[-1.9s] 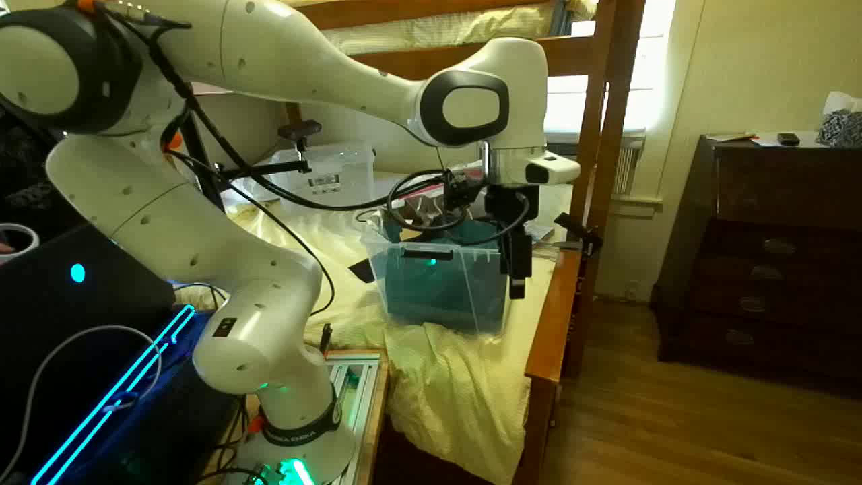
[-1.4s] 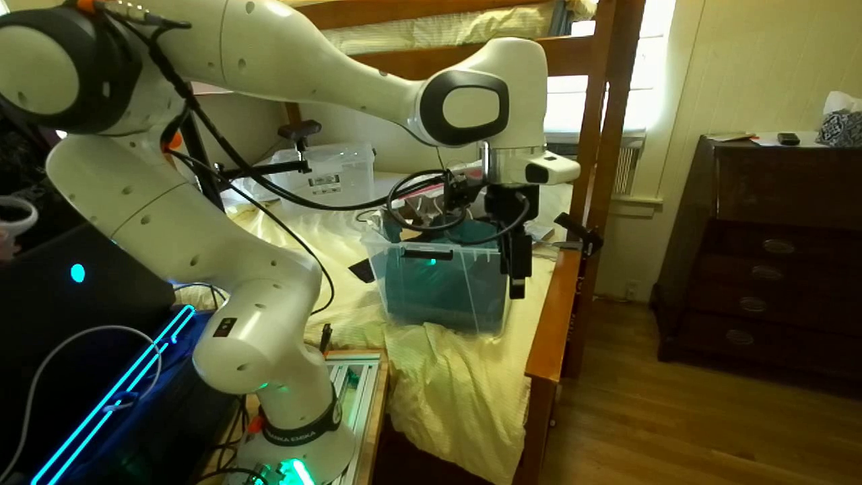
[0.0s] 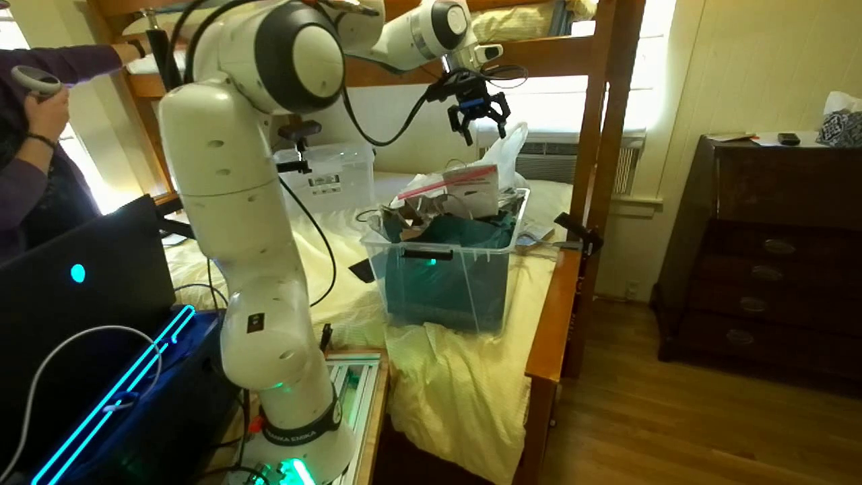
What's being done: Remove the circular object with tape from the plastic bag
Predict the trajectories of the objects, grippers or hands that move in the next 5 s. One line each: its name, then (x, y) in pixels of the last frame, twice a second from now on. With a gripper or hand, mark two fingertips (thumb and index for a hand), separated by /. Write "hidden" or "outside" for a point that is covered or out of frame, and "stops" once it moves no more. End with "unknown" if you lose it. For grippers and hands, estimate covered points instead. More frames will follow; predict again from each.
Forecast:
human hand on the left: (43, 89)/(67, 92) (7, 197)/(17, 227) (23, 182)/(42, 195) (54, 215)/(66, 228) outside outside outside (97, 209)/(105, 218) stops
human hand on the right: (158, 50)/(178, 36) (160, 49)/(185, 40) (160, 48)/(186, 40) (163, 52)/(188, 44) (165, 53)/(189, 45) (167, 54)/(190, 46) (169, 55)/(191, 47) (175, 57)/(192, 47) stops
gripper: (503, 137)/(473, 144) (500, 132)/(469, 139) (481, 135)/(451, 142) (480, 153)/(452, 159) (492, 164)/(466, 170) (495, 175)/(468, 181) (492, 194)/(465, 197) (492, 194)/(465, 196) (494, 194)/(466, 196) (489, 190)/(463, 192) (480, 192)/(454, 193)

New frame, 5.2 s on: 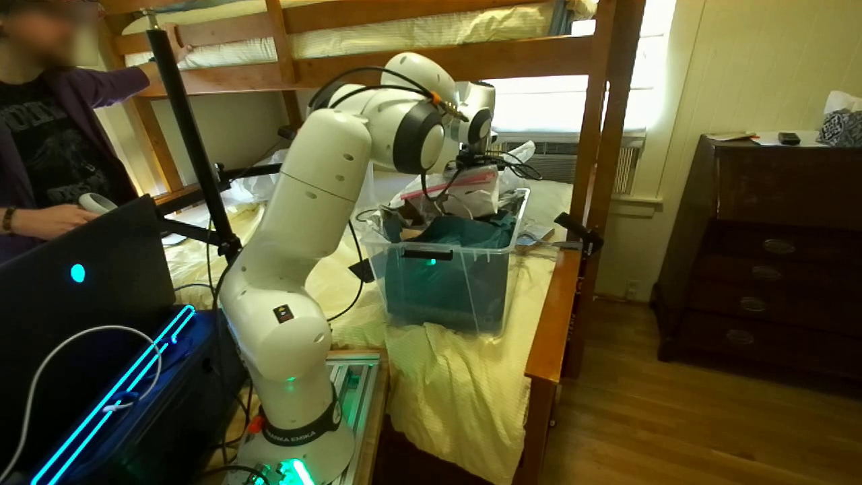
human hand on the left: (94, 212)/(102, 221) (97, 215)/(104, 224) (94, 218)/(101, 228) (87, 221)/(95, 231) (82, 221)/(91, 232) (83, 216)/(94, 226) (74, 198)/(89, 208) (38, 170)/(55, 182) (11, 153)/(27, 164) (6, 148)/(19, 156) (3, 147)/(14, 154)
human hand on the right: (178, 58)/(193, 47) (178, 58)/(193, 47) (178, 58)/(193, 47) (178, 58)/(193, 47) (178, 58)/(193, 47) (178, 58)/(193, 47) (177, 58)/(192, 47) (171, 56)/(191, 46) (165, 52)/(190, 44) stops
gripper: (478, 195)/(452, 195) (487, 202)/(461, 202) (493, 200)/(466, 200) (497, 197)/(470, 198) (507, 197)/(479, 200) (520, 196)/(492, 201) (519, 192)/(491, 197) (503, 176)/(475, 181) (479, 159)/(452, 166) (468, 152)/(441, 160) (465, 151)/(438, 159)

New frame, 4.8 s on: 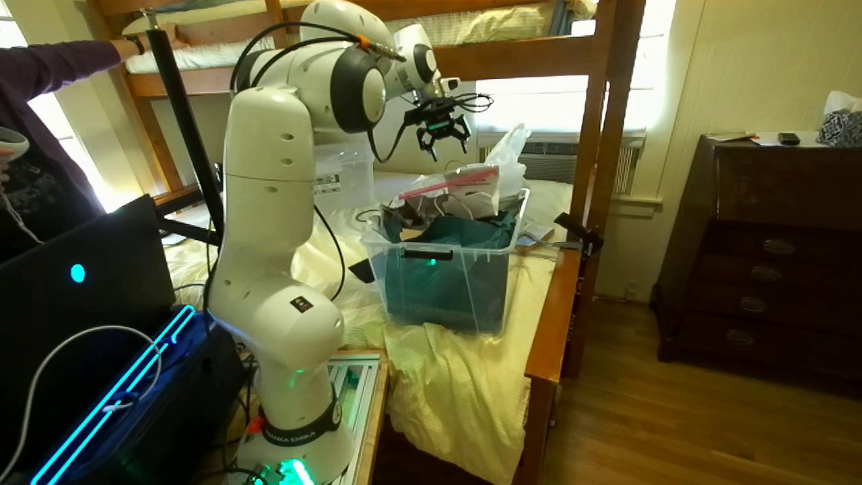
human hand on the left: (3, 145)/(15, 151) (3, 150)/(15, 158) (11, 156)/(32, 163) (12, 160)/(32, 168) (19, 174)/(36, 182) (48, 145)/(70, 152) (40, 145)/(63, 151) (49, 156)/(70, 162) (63, 173)/(84, 179) (89, 187)/(110, 194) (106, 198)/(125, 204)
human hand on the right: (162, 48)/(189, 43) (162, 48)/(189, 43) (162, 48)/(189, 43) (162, 49)/(189, 43) (162, 50)/(189, 43) (163, 51)/(190, 44) (163, 51)/(190, 44) (163, 51)/(190, 44) (165, 52)/(190, 44) (174, 57)/(192, 47) (178, 59)/(193, 47)
gripper: (465, 152)/(438, 159) (466, 149)/(439, 158) (466, 149)/(440, 158) (466, 149)/(440, 157) (466, 149)/(440, 157) (467, 152)/(441, 160) (467, 151)/(442, 157) (467, 151)/(443, 157) (472, 152)/(448, 158) (484, 161)/(461, 166) (496, 178)/(473, 182)

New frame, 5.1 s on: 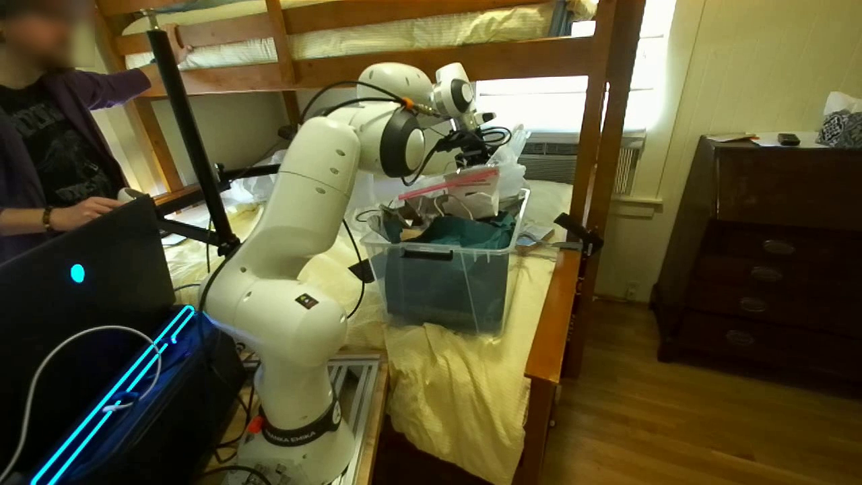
circular object with tape: hidden hidden hidden hidden hidden hidden hidden hidden (458, 159) (436, 136) (411, 119)
human hand on the left: (108, 199)/(127, 205) (107, 205)/(121, 212) (102, 214)/(114, 224) (89, 229)/(103, 240) (78, 234)/(92, 247) (103, 212)/(115, 220) (85, 193)/(105, 201) (62, 184)/(84, 194) (32, 168)/(57, 179) outside outside
gripper: (497, 179)/(475, 183) (499, 189)/(481, 190) (493, 194)/(485, 194) (500, 197)/(484, 197) (503, 201)/(487, 201) (499, 204)/(490, 204) (489, 194)/(484, 194) (473, 167)/(469, 167) (451, 158)/(446, 157) (428, 137)/(423, 137) (403, 121)/(397, 121)

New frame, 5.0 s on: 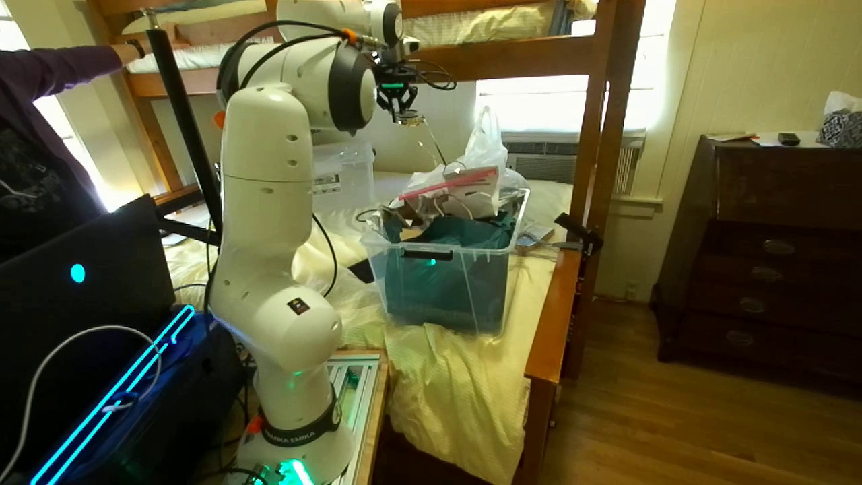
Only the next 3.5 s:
circular object with tape: (411, 119) (420, 115) (430, 111) (437, 127) (443, 158) hidden hidden hidden
human hand on the left: outside outside (11, 148)/(32, 156) (14, 172)/(36, 181) (20, 211)/(43, 222) (14, 208)/(36, 216) outside outside
gripper: (403, 121)/(397, 121) (401, 110)/(395, 111) (418, 107)/(413, 108) (428, 127)/(422, 127) (433, 154)/(428, 154) (447, 191)/(441, 190) (449, 177)/(433, 176) (425, 138)/(403, 139)

